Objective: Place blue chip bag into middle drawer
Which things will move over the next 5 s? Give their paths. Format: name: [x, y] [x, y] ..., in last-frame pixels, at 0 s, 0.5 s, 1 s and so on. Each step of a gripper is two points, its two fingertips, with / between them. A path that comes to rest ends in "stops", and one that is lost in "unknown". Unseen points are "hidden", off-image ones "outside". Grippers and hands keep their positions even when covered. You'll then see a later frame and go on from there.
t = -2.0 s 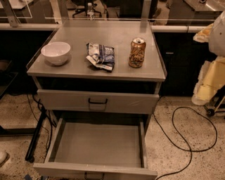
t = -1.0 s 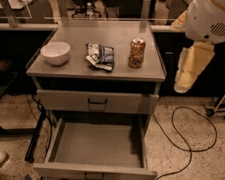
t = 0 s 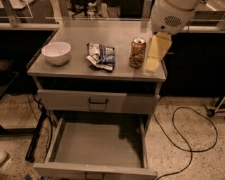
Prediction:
yellow-fingered robot gripper: [148, 73]/[149, 23] [140, 69]/[142, 22] [132, 65]/[136, 20] [125, 61]/[129, 18] [118, 56]/[122, 16] [111, 52]/[116, 15] [107, 51]/[112, 14] [100, 53]/[105, 19] [97, 57]/[102, 24] [95, 60]/[101, 28] [93, 63]/[101, 32]

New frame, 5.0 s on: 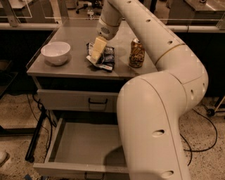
blue chip bag: [101, 57] [101, 57] [101, 57] [101, 56] [101, 55] [100, 55] [99, 54] [98, 45] [98, 41] [98, 41] [98, 47]
yellow-fingered robot gripper: [93, 63]/[101, 32] [90, 65]/[99, 36] [88, 66]/[98, 38] [90, 65]/[98, 42] [91, 64]/[96, 47] [94, 60]/[95, 53] [94, 58]/[96, 54] [94, 49]/[95, 45] [93, 45]/[95, 41] [94, 45]/[95, 41] [94, 51]/[95, 47]

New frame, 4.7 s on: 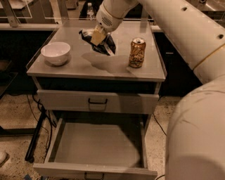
blue chip bag: [99, 42] [98, 50] [98, 53] [99, 57] [102, 72] [101, 85] [97, 105] [93, 125] [91, 132] [92, 137] [94, 146]
yellow-fingered robot gripper: [94, 45]/[96, 41] [93, 54]/[95, 50] [93, 57]/[94, 53] [94, 61]/[95, 57] [96, 75]/[97, 71] [95, 88]/[96, 83] [91, 107]/[93, 103] [87, 128]/[88, 124] [85, 134]/[86, 130] [86, 139]/[87, 136] [88, 147]/[90, 143]

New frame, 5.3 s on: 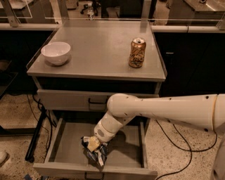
blue chip bag: [95, 149] [96, 150] [98, 152] [101, 149] [102, 148] [104, 148] [106, 148] [107, 149] [109, 152] stops
yellow-fingered robot gripper: [90, 151]/[91, 147] [90, 152]/[92, 148] [92, 153]/[94, 149] [95, 150]/[97, 146] [96, 148]/[98, 145] [98, 147]/[100, 144] [101, 148]/[102, 145] [101, 149]/[103, 146] [103, 152]/[104, 149] stops

